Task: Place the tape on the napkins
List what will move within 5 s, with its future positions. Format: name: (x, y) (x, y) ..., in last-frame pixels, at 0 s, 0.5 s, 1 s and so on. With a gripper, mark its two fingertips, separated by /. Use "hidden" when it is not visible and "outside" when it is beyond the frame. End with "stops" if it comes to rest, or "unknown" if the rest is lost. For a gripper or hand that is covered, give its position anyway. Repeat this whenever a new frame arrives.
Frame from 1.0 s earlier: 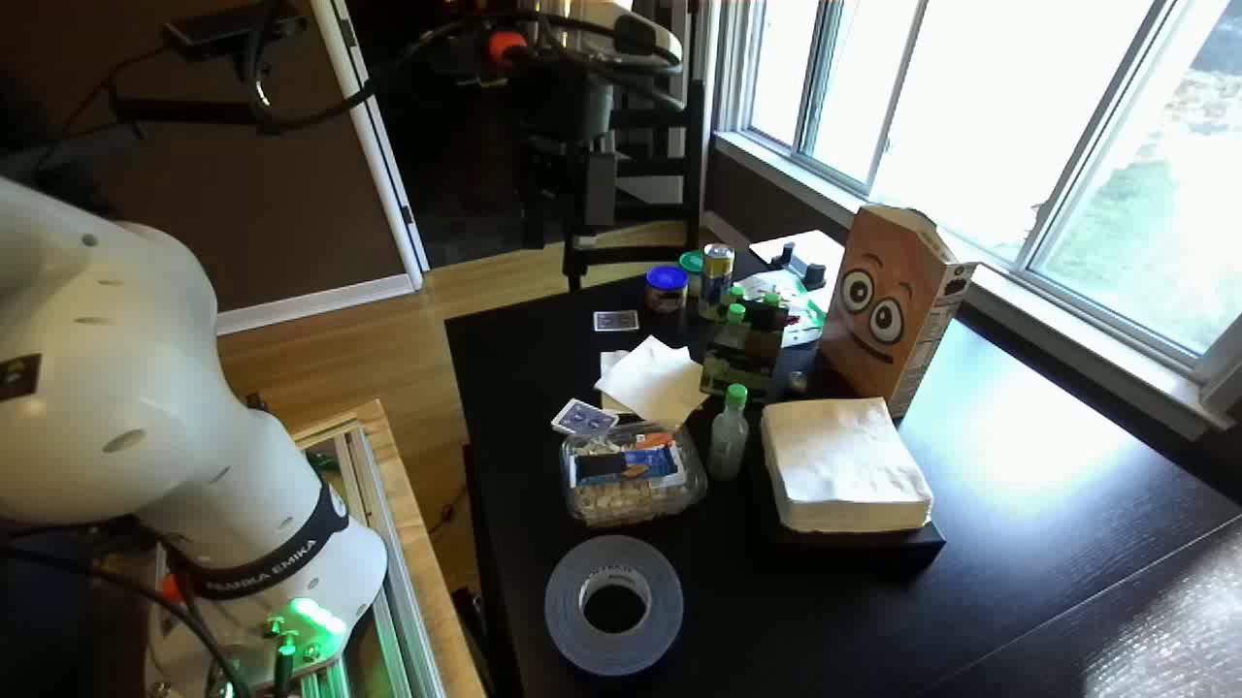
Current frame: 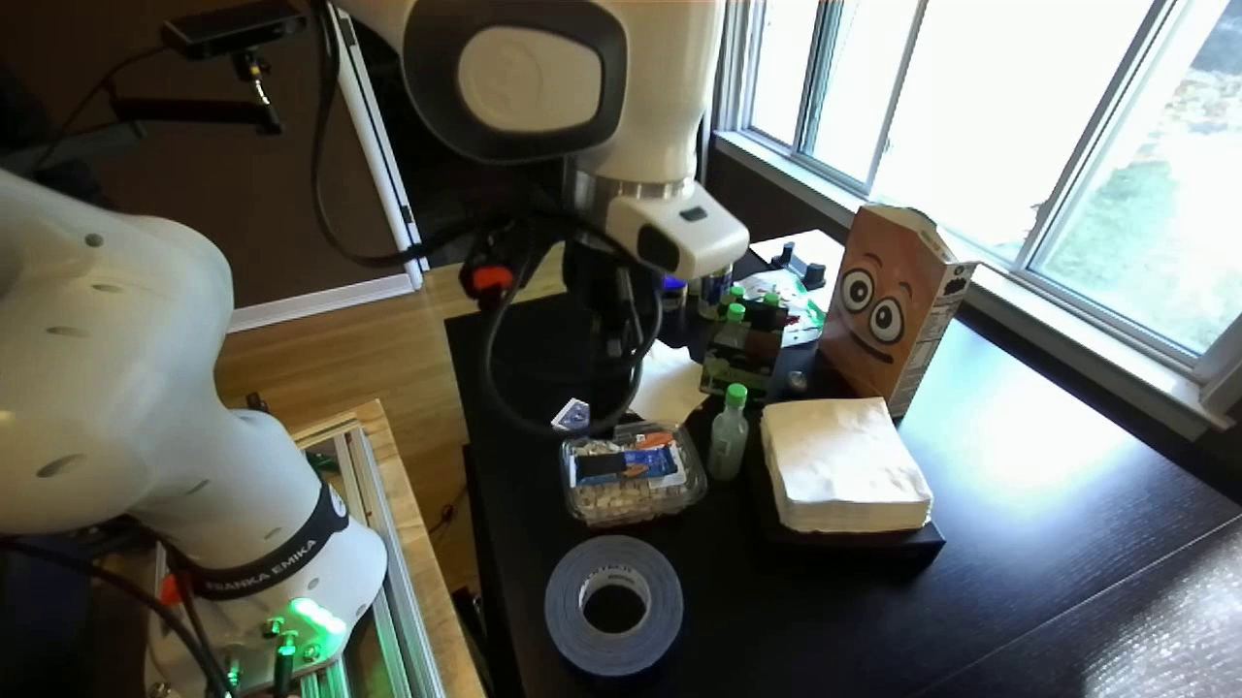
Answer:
roll of dark tape: (613, 607) (613, 607) (613, 607) (613, 607) (613, 607) (613, 607) (613, 607) (628, 609) (651, 612) (675, 615) (742, 548)
gripper: (604, 437)/(604, 376) (586, 461)/(602, 397) (649, 485)/(681, 418) (645, 574)/(699, 519) (616, 584)/(675, 540) (627, 598)/(690, 560) (628, 594)/(687, 559) (637, 604)/(686, 576) (646, 605)/(676, 589) (680, 610)/(702, 585) (753, 527)/(757, 501)

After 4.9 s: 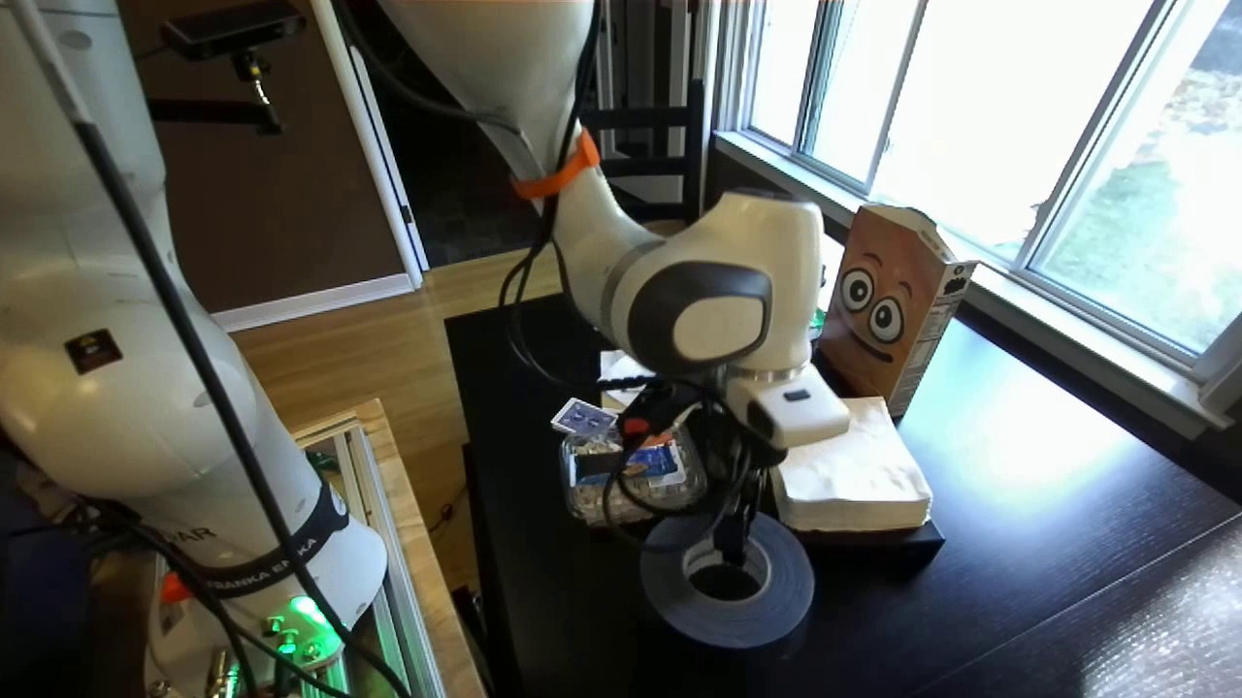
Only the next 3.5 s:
roll of dark tape: (726, 582) (783, 464) (798, 448) (869, 398) (867, 429) (854, 423) (850, 434) (850, 444)
gripper: (734, 564)/(743, 536) (778, 446)/(773, 424) (786, 425)/(774, 403) (849, 382)/(827, 364) (845, 414)/(824, 397) (832, 409)/(813, 393) (830, 420)/(811, 404) (845, 421)/(814, 395)

